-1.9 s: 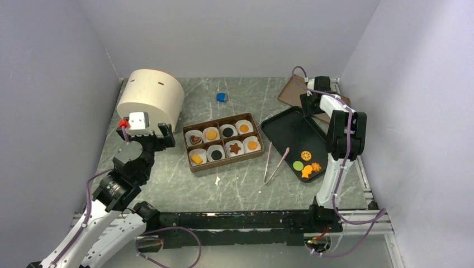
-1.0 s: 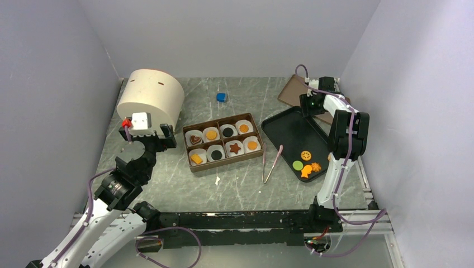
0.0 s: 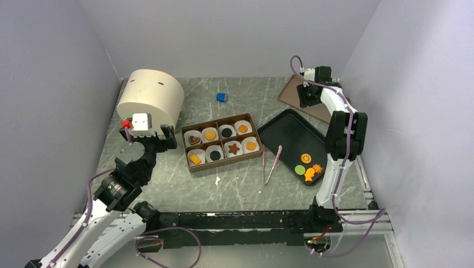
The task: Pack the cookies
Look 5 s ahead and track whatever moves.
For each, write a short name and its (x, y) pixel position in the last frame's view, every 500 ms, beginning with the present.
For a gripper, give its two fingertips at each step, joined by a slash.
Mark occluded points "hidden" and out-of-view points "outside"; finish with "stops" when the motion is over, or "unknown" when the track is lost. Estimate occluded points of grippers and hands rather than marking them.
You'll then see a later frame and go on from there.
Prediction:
copper-coloured tin lid: (314, 101) (314, 101) (313, 101) (316, 107) (329, 101) (323, 97) (301, 99) (280, 96) (257, 104) (256, 104) (260, 102)
robot's left gripper: (147, 127)/(172, 126) (148, 127)/(173, 126) (149, 127)/(174, 126) (150, 127)/(175, 126) (150, 127)/(175, 126) (154, 127)/(179, 127) (173, 128)/(195, 132) (200, 127)/(217, 130) (226, 126)/(241, 132) (241, 121)/(255, 126) (243, 119)/(246, 120)
robot's right gripper: (301, 106)/(309, 104) (301, 114)/(308, 112) (301, 113)/(304, 112) (302, 111)/(302, 111) (312, 98)/(312, 98) (300, 98)/(300, 98) (284, 97)/(284, 97) (263, 93)/(263, 93) (243, 103)/(243, 103) stops

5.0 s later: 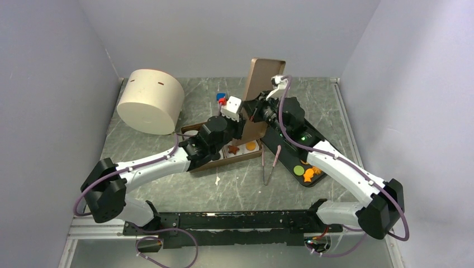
copper-coloured tin lid: (260, 101) (240, 98) (220, 94) (209, 107) (212, 115) (215, 117) (215, 119) (215, 120) (220, 116) (232, 114) (223, 114)
robot's left gripper: (243, 118)/(246, 119) (225, 105)/(228, 107) (200, 105)/(203, 107) (192, 118)/(194, 120) (194, 123)/(196, 124) (199, 124)/(200, 126) (201, 131)/(202, 133) (200, 134)/(204, 143) (195, 131)/(206, 148) (195, 138)/(210, 157) (180, 131)/(204, 138)
robot's right gripper: (242, 102)/(242, 102) (246, 98)/(260, 94) (254, 101)/(274, 99) (266, 94)/(282, 97) (255, 100)/(266, 106) (249, 105)/(256, 110) (247, 112)/(250, 114) (245, 111)/(246, 113) (251, 107)/(251, 108) (254, 100)/(255, 102) (246, 99)/(246, 100)

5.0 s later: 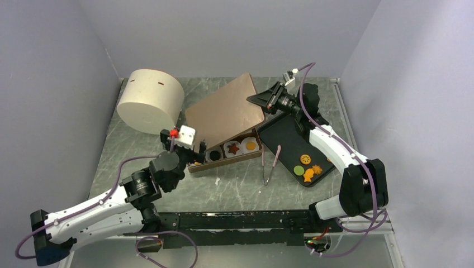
copper-coloured tin lid: (224, 113) (218, 126) (217, 132) (220, 135) (221, 138) stops
robot's left gripper: (180, 132)/(204, 139) (168, 136)/(191, 132) (169, 150)/(188, 142) (178, 153)/(196, 145) (183, 153)/(200, 147) stops
robot's right gripper: (247, 99)/(248, 100) (236, 110)/(236, 111) (237, 118)/(238, 120) (244, 123)/(245, 124) (247, 129)/(251, 132) (255, 128)/(261, 130) (259, 134)/(265, 135) (260, 137)/(267, 138) (262, 143)/(265, 143) stops

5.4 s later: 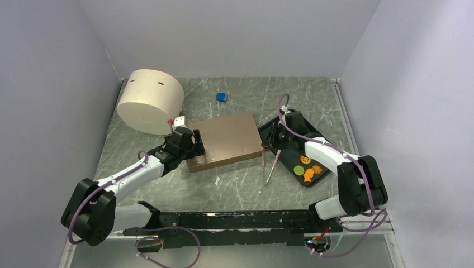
copper-coloured tin lid: (223, 139) (223, 138) (222, 134) (221, 136) (221, 141) (221, 145) (221, 150) stops
brown tin box filled with cookies: (222, 142) (222, 141) (222, 138) (221, 139) (221, 144) (221, 148) (221, 153) stops
robot's left gripper: (184, 151)/(203, 147) (181, 148)/(199, 142) (181, 142)/(197, 135) (182, 143)/(195, 136) (182, 145)/(194, 139) (184, 161)/(195, 156) (175, 158)/(189, 150) (172, 152)/(182, 145) stops
robot's right gripper: (263, 144)/(266, 144) (257, 126)/(261, 127) (245, 111)/(248, 112) (243, 111)/(246, 112) (242, 113)/(245, 114) (247, 125)/(250, 125) (245, 129)/(250, 129) (241, 126)/(246, 126) (239, 122)/(244, 123) (236, 119)/(240, 119) (235, 119)/(239, 119)

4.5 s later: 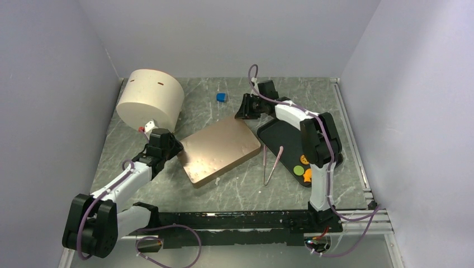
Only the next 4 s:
copper-coloured tin lid: (219, 150) (220, 150) (216, 161) stops
brown tin box filled with cookies: (219, 152) (220, 152) (216, 164) stops
robot's left gripper: (173, 150)/(180, 144) (173, 150)/(181, 144) (171, 152)/(182, 144) (164, 147)/(180, 140) (170, 151)/(177, 148) (172, 147)/(179, 143) (146, 136)/(166, 128) (128, 129)/(154, 122) (125, 139)/(149, 131)
robot's right gripper: (236, 119)/(240, 119) (235, 120)/(239, 119) (248, 133)/(252, 132) (250, 124)/(254, 123) (248, 139)/(252, 138) (248, 138)/(252, 137) (280, 120)/(294, 121) (307, 119)/(331, 124) (316, 126)/(339, 134)

